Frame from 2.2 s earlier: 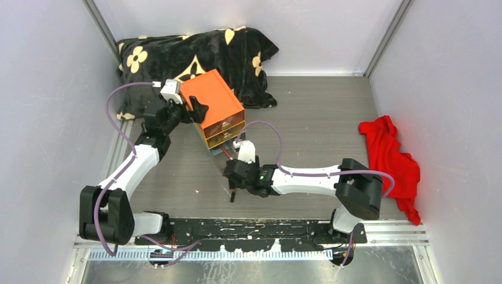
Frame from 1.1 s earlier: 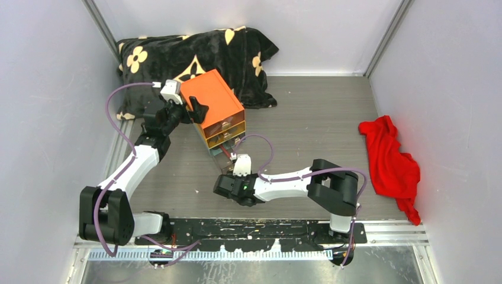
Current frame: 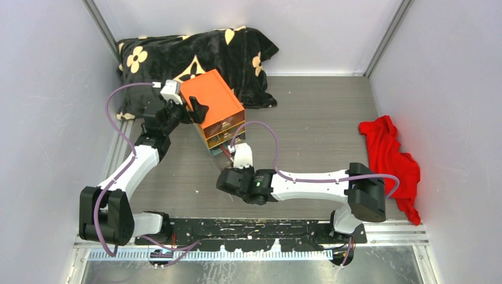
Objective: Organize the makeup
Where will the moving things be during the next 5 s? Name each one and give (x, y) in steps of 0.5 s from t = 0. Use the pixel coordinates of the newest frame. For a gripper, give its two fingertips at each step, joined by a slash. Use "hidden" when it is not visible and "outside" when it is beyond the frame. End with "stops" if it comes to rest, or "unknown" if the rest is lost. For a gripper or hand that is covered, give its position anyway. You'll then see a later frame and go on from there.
red lip gloss tube with black cap: hidden (227, 155) (222, 157) (221, 160) stops
white makeup pencil: hidden (238, 170) (238, 170) (238, 170) (238, 170) (238, 170) (238, 170) (239, 170) (240, 170) (253, 177) (260, 176)
robot's right gripper: (239, 178)/(241, 178) (235, 156)/(237, 156) (222, 158)/(224, 157) (219, 159)/(227, 158) (231, 150)/(240, 149) (250, 162)/(262, 163) (245, 161)/(256, 163) (244, 161)/(253, 164) (250, 161)/(254, 162) (260, 164)/(261, 165) (263, 159)/(264, 159)

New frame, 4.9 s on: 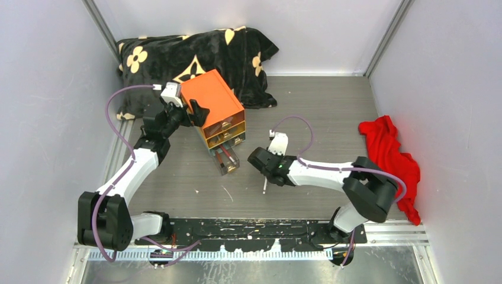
white makeup pencil: (266, 180) (241, 163) (229, 165) (224, 163) (220, 157) hidden hidden hidden hidden hidden (227, 155)
robot's right gripper: (268, 165)/(269, 165) (239, 145)/(241, 145) (225, 149)/(227, 148) (220, 149)/(221, 149) (217, 151)/(225, 150) (216, 152)/(221, 150) (223, 169)/(223, 169) (221, 173)/(221, 173) (218, 167)/(218, 167) (221, 164)/(223, 164) (227, 166)/(241, 159)

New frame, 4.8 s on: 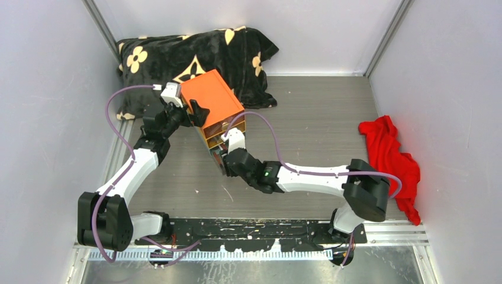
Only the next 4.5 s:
clear small drawer: (226, 159) (226, 159) (226, 159) (225, 158) (224, 157) (222, 151) (220, 147) stops
robot's left gripper: (189, 106)/(209, 109) (189, 106)/(209, 109) (189, 105)/(209, 108) (188, 105)/(208, 108) (188, 105)/(208, 108) (188, 105)/(208, 108) (188, 105)/(208, 108) (188, 105)/(208, 108) (187, 104)/(208, 107) (175, 107)/(198, 108)
robot's right gripper: (224, 162)/(233, 158) (234, 177)/(254, 167) (247, 168)/(249, 167) (235, 176)/(235, 176) (226, 170)/(226, 170) (222, 162)/(222, 162) (217, 154)/(217, 154) (213, 151)/(215, 149) (225, 152)/(245, 141) (254, 145)/(278, 138)

